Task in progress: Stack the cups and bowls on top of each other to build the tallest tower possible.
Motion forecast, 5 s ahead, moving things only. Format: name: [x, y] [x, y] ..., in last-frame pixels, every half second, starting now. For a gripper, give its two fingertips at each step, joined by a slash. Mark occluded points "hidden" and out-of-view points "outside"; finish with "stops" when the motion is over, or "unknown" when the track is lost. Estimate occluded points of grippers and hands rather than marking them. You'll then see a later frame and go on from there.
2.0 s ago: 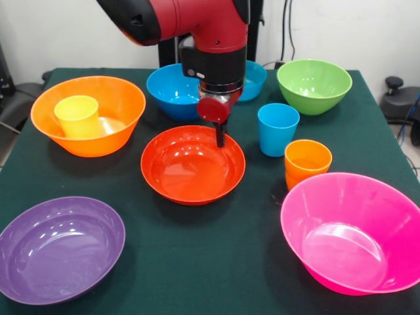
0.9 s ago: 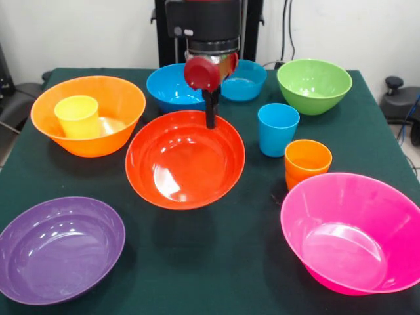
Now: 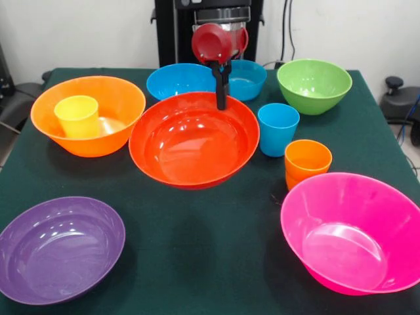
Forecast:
red shallow bowl: [194, 140] [143, 122] [99, 109] [93, 98] [79, 93] [71, 93] [67, 91] [55, 84] [49, 70] [56, 61] [72, 68]
gripper: [227, 106]/[227, 106] [201, 93]/[201, 93] [146, 82]/[146, 82] [142, 73]/[142, 73] [132, 67]/[132, 67] [119, 68]/[119, 68] [110, 67]/[110, 67] [98, 63]/[98, 63] [91, 50]/[91, 50] [99, 41]/[99, 41] [114, 46]/[114, 46]

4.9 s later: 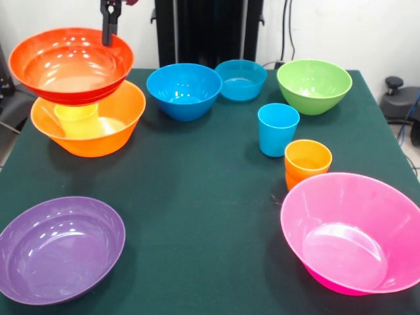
red shallow bowl: [72, 66] [72, 74] [78, 79] [83, 81] [86, 82] [82, 81] [80, 87] [82, 91] [80, 92] [76, 91] [74, 91]
gripper: [114, 45]/[114, 45] [116, 52]/[116, 52] [120, 56]/[120, 56] [129, 59]/[129, 59] [128, 59]/[128, 59] [125, 58]/[125, 58] [121, 64]/[121, 64] [123, 69]/[123, 69] [120, 69]/[120, 69] [117, 69]/[117, 69] [115, 69]/[115, 69]

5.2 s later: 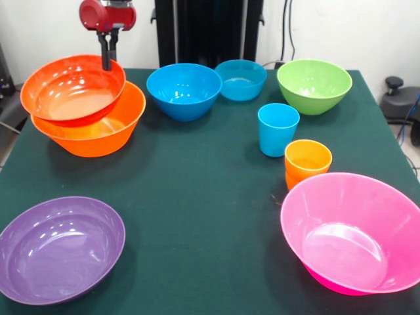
red shallow bowl: [73, 91] [73, 91] [77, 93] [77, 93] [74, 94] [73, 94] [76, 94] [75, 96] [79, 96] [103, 89] [101, 87]
yellow cup: [79, 119] [79, 119] [79, 119] [79, 119] [79, 119] [79, 119] [79, 119] [79, 119] [81, 119] [88, 118] [88, 117]
gripper: [114, 69]/[114, 69] [114, 69]/[114, 69] [117, 72]/[117, 72] [115, 72]/[115, 72] [112, 71]/[98, 73] [105, 71]/[89, 73] [113, 74]/[98, 76] [115, 71]/[99, 73] [109, 62]/[92, 63] [108, 59]/[92, 60] [118, 61]/[103, 61]

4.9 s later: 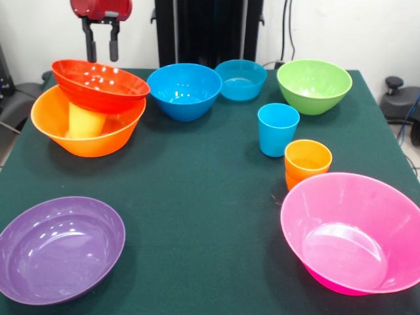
gripper: [116, 60]/[100, 61] [120, 60]/[105, 61] [123, 56]/[106, 57] [136, 48]/[117, 51] [165, 48]/[149, 53] [194, 49]/[181, 55] [208, 53]/[198, 61] [239, 61]/[234, 70] [235, 66]/[231, 76] [206, 66]/[203, 77] [200, 75]/[198, 86]

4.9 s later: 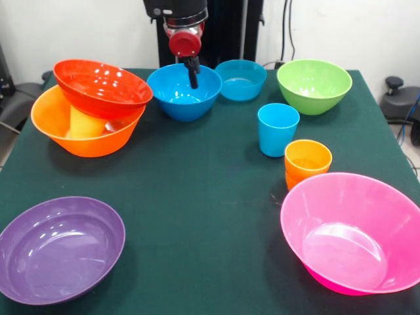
gripper: [200, 71]/[198, 82] [199, 81]/[198, 92] [196, 85]/[193, 95] [192, 85]/[190, 96] [191, 86]/[188, 97] [191, 89]/[188, 100] [191, 95]/[188, 106] [193, 97]/[191, 108] [191, 103]/[189, 113] [185, 104]/[183, 115] [181, 106]/[178, 117]

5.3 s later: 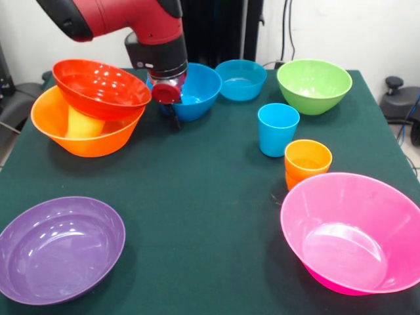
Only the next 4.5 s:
large blue bowl: [184, 91] [186, 91] [187, 90] [184, 90] [175, 90] [176, 83] [178, 73] [179, 61] [180, 47] [162, 30]
gripper: [183, 112]/[180, 124] [184, 116]/[182, 122] [184, 114]/[183, 119] [180, 108]/[180, 109] [170, 103]/[170, 103] [167, 95]/[167, 95] [176, 85]/[176, 85] [179, 77]/[179, 77] [174, 60]/[174, 60] [149, 40]/[149, 40]

